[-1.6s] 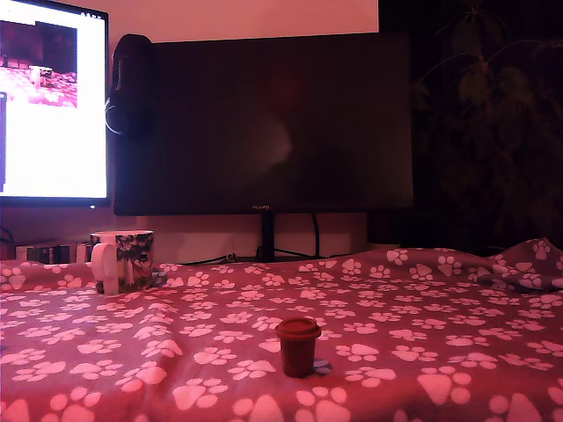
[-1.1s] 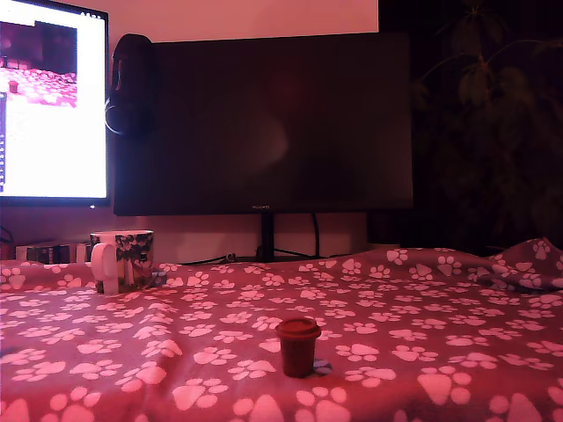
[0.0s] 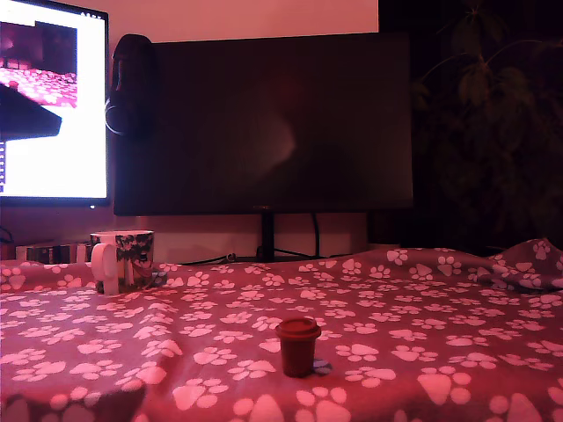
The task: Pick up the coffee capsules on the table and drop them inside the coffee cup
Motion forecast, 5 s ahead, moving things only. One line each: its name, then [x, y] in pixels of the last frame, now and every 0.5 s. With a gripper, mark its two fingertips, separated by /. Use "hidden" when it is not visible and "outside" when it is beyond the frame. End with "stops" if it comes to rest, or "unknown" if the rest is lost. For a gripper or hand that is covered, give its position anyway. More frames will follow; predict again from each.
gripper: [47, 120]/[47, 120] [53, 153]/[53, 153] [49, 176]/[53, 159] [43, 199]/[53, 172] [67, 185]/[80, 159] [119, 221]/[139, 208] [161, 246]/[186, 239] [175, 277]/[203, 279] [229, 295]/[264, 301] [258, 318]/[298, 330] [277, 333]/[320, 348]

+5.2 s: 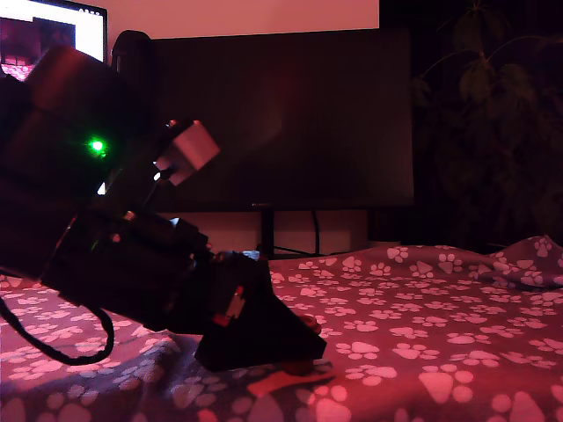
dark brown coffee capsule: [298, 347] [298, 345] [295, 343] [293, 337] [277, 292] [234, 233] [160, 200] [92, 185] [67, 180] [60, 164] [59, 147]
gripper: [286, 337]/[329, 352] [292, 351]/[319, 361] [297, 355]/[313, 361] [298, 354]/[312, 360] [293, 290]/[306, 292] [234, 238]/[245, 237] [163, 213]/[174, 212] [82, 190]/[94, 188] [59, 189]/[72, 187] [60, 184]/[72, 183] [57, 151]/[71, 150]

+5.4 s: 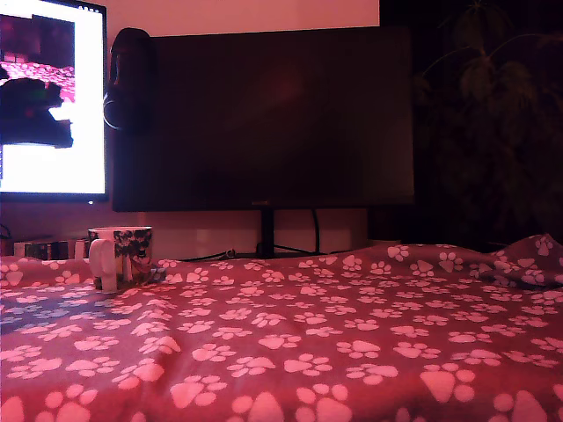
dark brown coffee capsule: [60, 134] [88, 143] [107, 169] [112, 192] [113, 214] hidden hidden hidden hidden hidden hidden
gripper: [57, 145]/[70, 144] [89, 153]/[101, 151] [110, 182]/[121, 181] [116, 203]/[126, 201] [113, 229]/[124, 227] [113, 229]/[123, 226] [105, 229]/[133, 223] [113, 229]/[126, 225] [109, 153]/[109, 153] [65, 201]/[65, 201] [52, 185]/[52, 185]

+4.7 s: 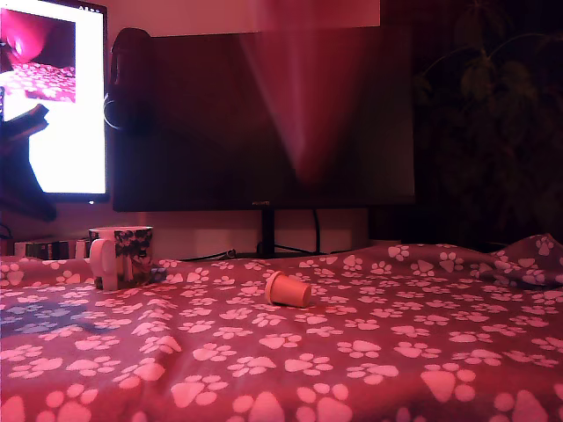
gripper: [53, 219]/[53, 219] [57, 178]/[57, 178] [103, 186]/[103, 186] [171, 163]/[171, 163] [196, 161]/[196, 161] [187, 177]/[209, 166] [177, 164]/[216, 147] [210, 219]/[256, 209] [220, 249]/[267, 245] [236, 261]/[288, 258] [260, 273]/[314, 272]

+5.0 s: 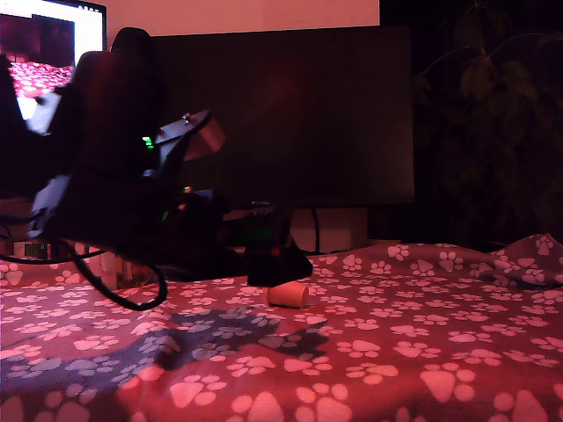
orange coffee capsule: [286, 291] [286, 291] [286, 291] [286, 291] [286, 291] hidden hidden hidden hidden [242, 218] [170, 196]
gripper: [260, 273]/[314, 272] [260, 269]/[320, 265] [263, 291]/[323, 290] [271, 300]/[331, 301] [270, 303]/[324, 304] [275, 303]/[308, 303] [276, 302]/[309, 303] [275, 295]/[308, 298] [267, 247]/[298, 247] [236, 223]/[266, 220] [157, 212]/[188, 209]

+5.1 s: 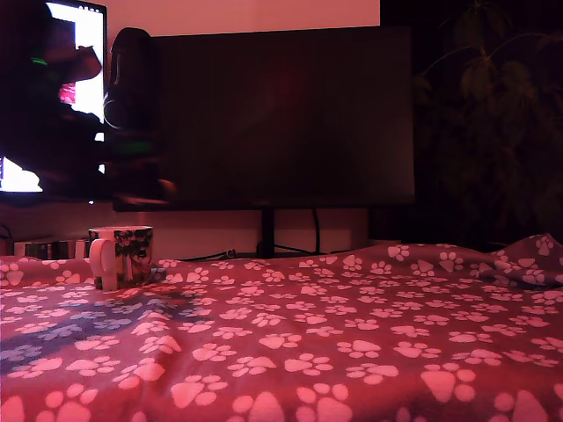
orange coffee capsule: [154, 191] [70, 199] [74, 189] [78, 179] [100, 182] [119, 186] [108, 207] [105, 212] hidden hidden hidden
gripper: [142, 201]/[172, 198] [58, 210]/[91, 207] [51, 207]/[84, 204] [65, 191]/[95, 187] [85, 178]/[113, 175] [109, 197]/[134, 193] [98, 219]/[124, 216] [95, 223]/[121, 220] [92, 224]/[124, 219] [94, 224]/[128, 219] [113, 195]/[120, 193]

